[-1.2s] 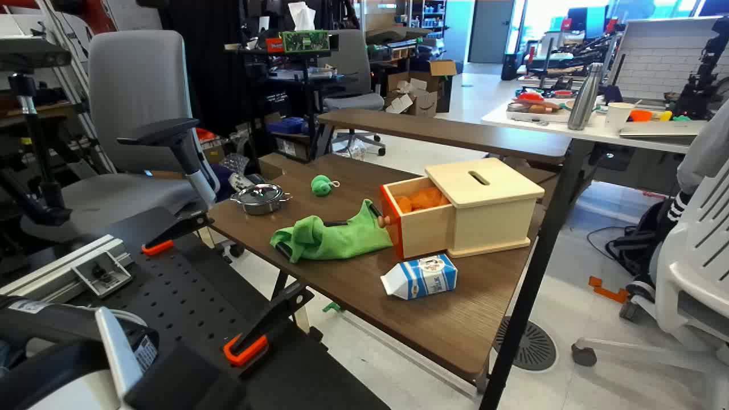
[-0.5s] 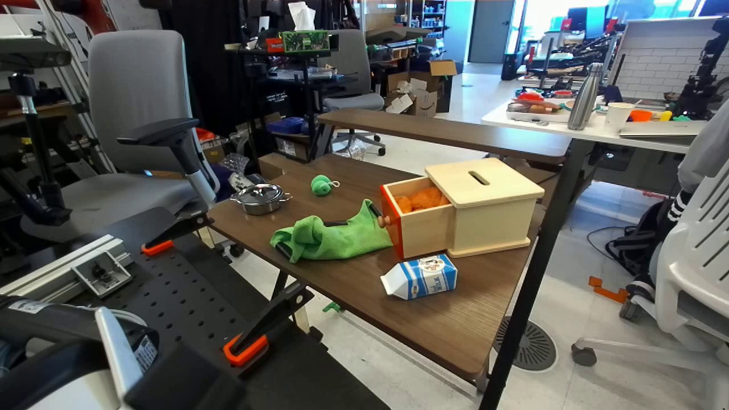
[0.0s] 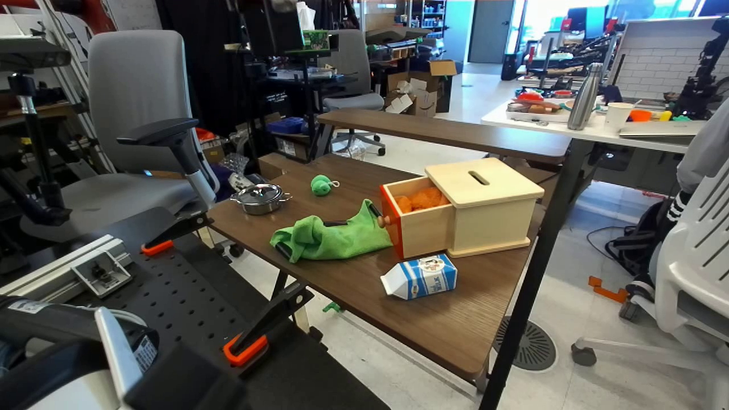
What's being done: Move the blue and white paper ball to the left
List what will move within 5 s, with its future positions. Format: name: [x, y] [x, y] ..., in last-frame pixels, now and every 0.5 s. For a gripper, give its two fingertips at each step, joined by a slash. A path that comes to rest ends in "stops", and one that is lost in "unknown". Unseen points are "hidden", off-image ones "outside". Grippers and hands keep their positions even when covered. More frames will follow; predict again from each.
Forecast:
blue and white milk carton: [420, 278] [420, 278] [420, 278] [420, 278] [420, 278] [427, 272] [437, 263] [446, 255] [401, 199] [352, 139] [347, 157]
gripper: [291, 49]/[267, 57] [369, 168]/[342, 145] [411, 229]/[387, 198] [425, 266]/[402, 231] [432, 290]/[409, 252] [428, 307]/[410, 271] [428, 302]/[420, 283] [446, 273]/[436, 254] [408, 180]/[398, 168] [355, 144]/[345, 136] [342, 161]/[332, 153]

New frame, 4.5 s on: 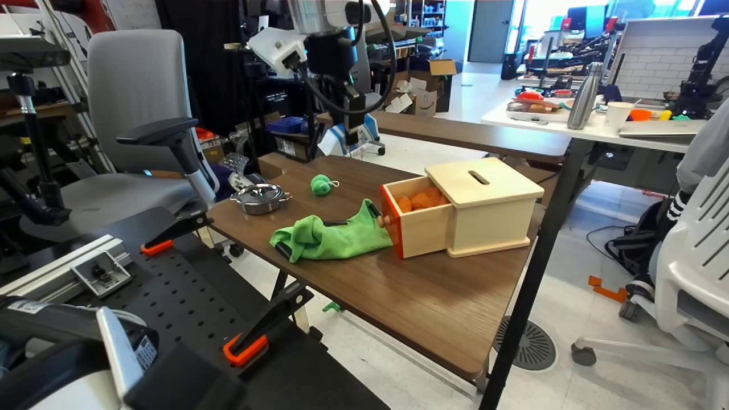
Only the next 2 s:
blue and white milk carton: [349, 136] [347, 158] [347, 178] [351, 183] [355, 188]
gripper: [352, 144]/[342, 136] [342, 162]/[332, 155] [353, 187]/[344, 180] [360, 195]/[349, 187] [369, 190]/[348, 175]

